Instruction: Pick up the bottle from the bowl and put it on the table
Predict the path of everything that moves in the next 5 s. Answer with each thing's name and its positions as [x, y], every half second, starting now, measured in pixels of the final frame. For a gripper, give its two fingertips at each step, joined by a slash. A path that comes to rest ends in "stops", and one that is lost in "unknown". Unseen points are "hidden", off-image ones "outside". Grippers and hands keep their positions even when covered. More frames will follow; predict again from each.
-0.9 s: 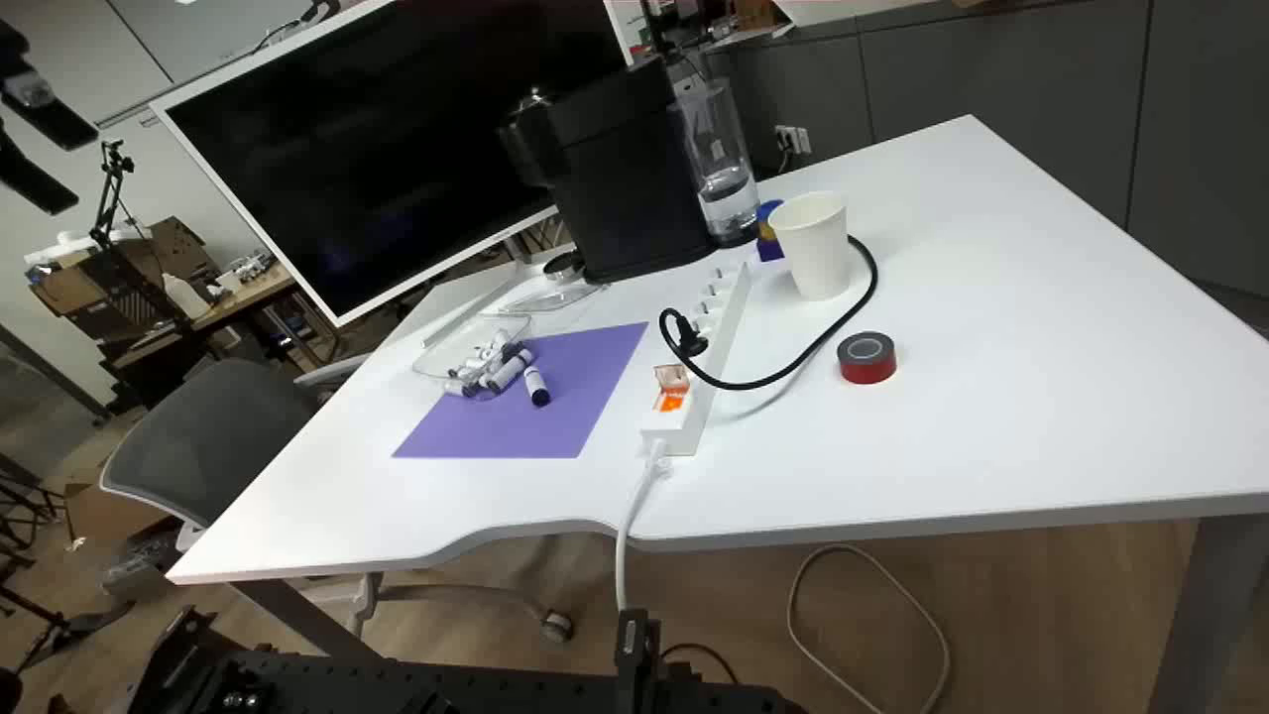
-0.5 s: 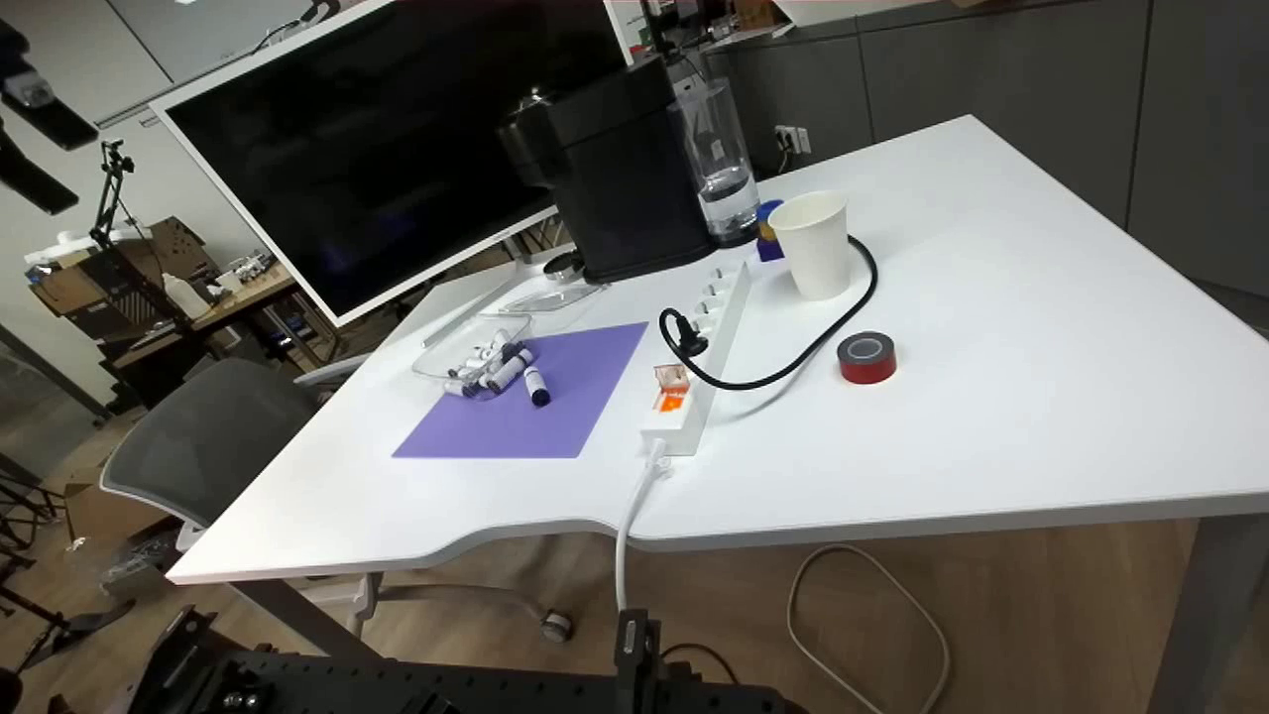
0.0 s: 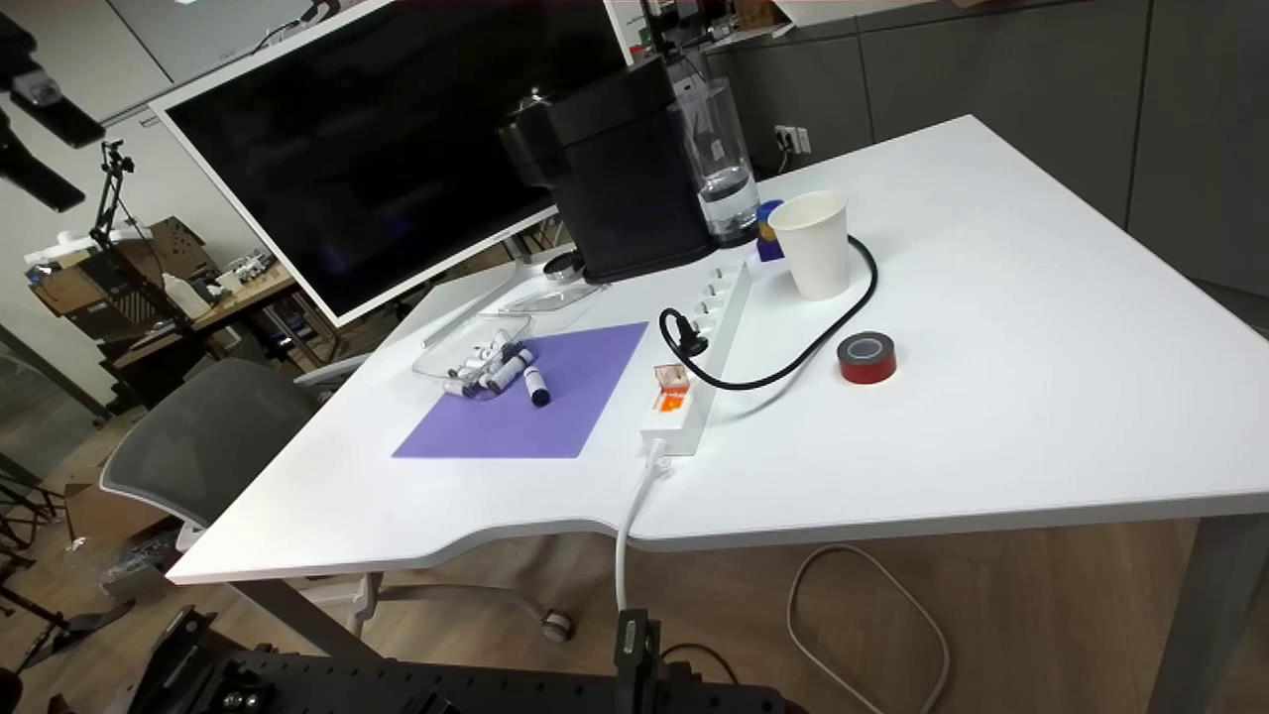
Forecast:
gripper: [93, 136]/[74, 197] [291, 161]/[251, 212] [418, 242]/[353, 277] [428, 252]/[361, 284] [473, 264]/[413, 297] [497, 294]/[443, 323] [505, 311]/[455, 339] [511, 324]/[463, 351] [508, 342]/[475, 359] [502, 348]/[488, 355] [497, 329]/[482, 337]

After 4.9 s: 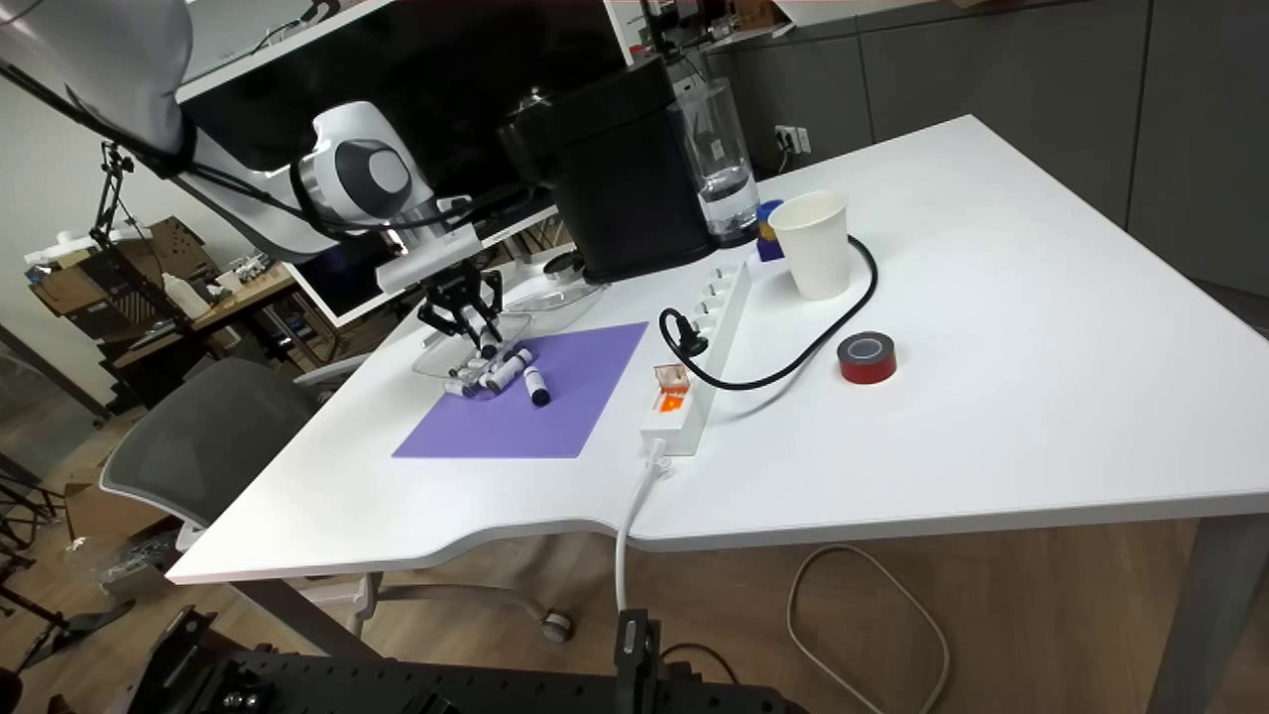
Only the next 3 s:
small white bottle with dark cap: [486, 343] [480, 293] [514, 311] [538, 365] [551, 383] [559, 393] [557, 395]
gripper: [500, 340]/[485, 347] [496, 288]/[481, 295] [531, 305]/[514, 311] [557, 363]/[540, 367] [580, 373]/[546, 379] [571, 309]/[515, 319] [536, 245]/[481, 257]

